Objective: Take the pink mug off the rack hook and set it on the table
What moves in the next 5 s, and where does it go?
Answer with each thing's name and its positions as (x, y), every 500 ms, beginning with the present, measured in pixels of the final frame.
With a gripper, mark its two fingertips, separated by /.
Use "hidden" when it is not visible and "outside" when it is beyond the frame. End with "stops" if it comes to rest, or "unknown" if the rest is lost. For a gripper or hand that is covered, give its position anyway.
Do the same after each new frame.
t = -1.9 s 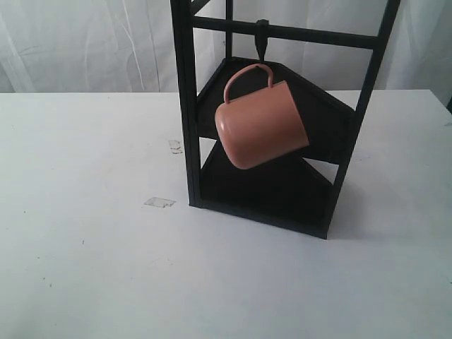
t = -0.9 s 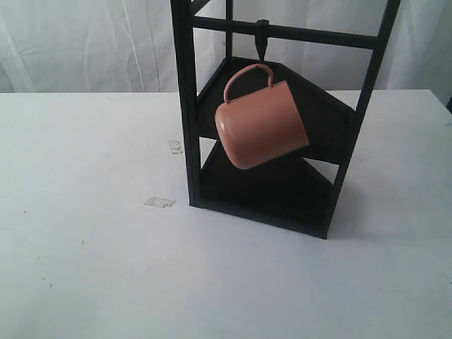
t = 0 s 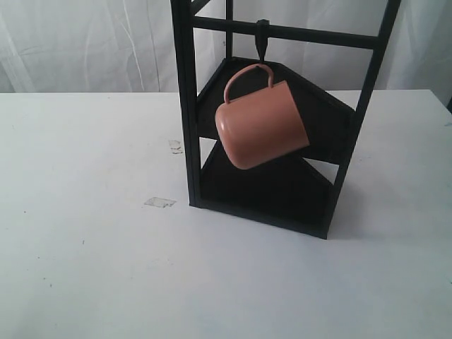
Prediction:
pink mug: (261, 121) (261, 121) (261, 121) (261, 121) (261, 121) (261, 121) (261, 121) (261, 121) (252, 121) (242, 122) (248, 115)
black shelf rack with hook: (273, 127) (273, 127) (273, 127) (273, 127) (273, 127) (273, 127) (273, 127) (273, 127) (268, 127) (263, 128) (258, 125)
robot's right gripper: outside outside outside (381, 162)/(381, 162) (314, 98)/(317, 96) (274, 110)/(300, 104) (276, 113)/(303, 107) (269, 121)/(294, 115) (268, 128)/(287, 120) (261, 132)/(275, 125) (263, 139)/(269, 136)

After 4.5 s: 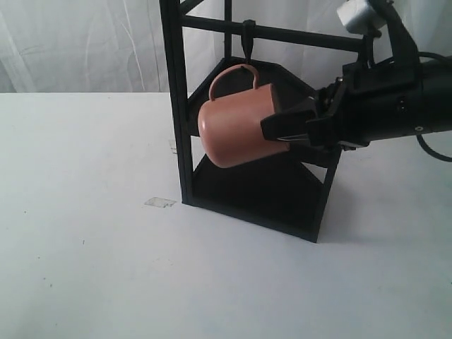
pink mug: (242, 122) (248, 115) (250, 113) (250, 113) (247, 112) (248, 102) (230, 70) (218, 104) (207, 155) (190, 151) (183, 209)
black shelf rack with hook: (263, 128) (258, 125) (257, 124) stops
robot's right gripper: (261, 132)/(275, 125) (263, 139)/(269, 136) (262, 137)/(267, 135) (261, 139)/(265, 137) (256, 136)/(258, 134) (259, 117)/(261, 116) (246, 103)/(247, 101) (223, 151)/(224, 146) (234, 197)/(235, 192) (213, 152)/(216, 149) (197, 248)/(200, 245)

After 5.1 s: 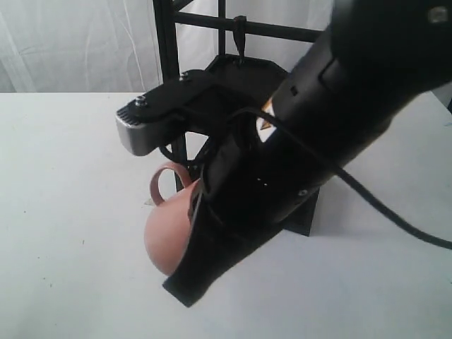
pink mug: (182, 222) (185, 221) (193, 219) (204, 224) (207, 237) (205, 243) (202, 244) stops
robot's right gripper: (195, 251)/(198, 248) (174, 240)/(177, 237) (185, 226)/(188, 223) (194, 237)/(196, 235) (198, 258)/(200, 255) (193, 266)/(203, 252) (194, 267)/(211, 242) (189, 212)/(209, 186) (233, 172)/(245, 155) (384, 160)/(384, 160) (443, 182)/(443, 182)

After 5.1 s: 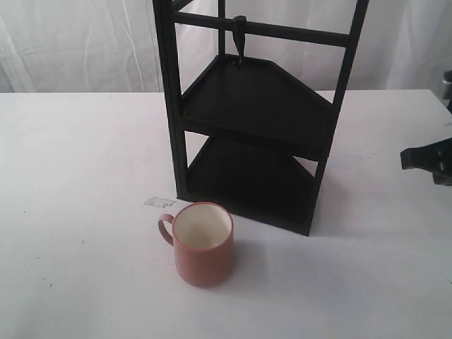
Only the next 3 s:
robot's right gripper: (443, 173)/(443, 173) outside outside outside outside outside outside

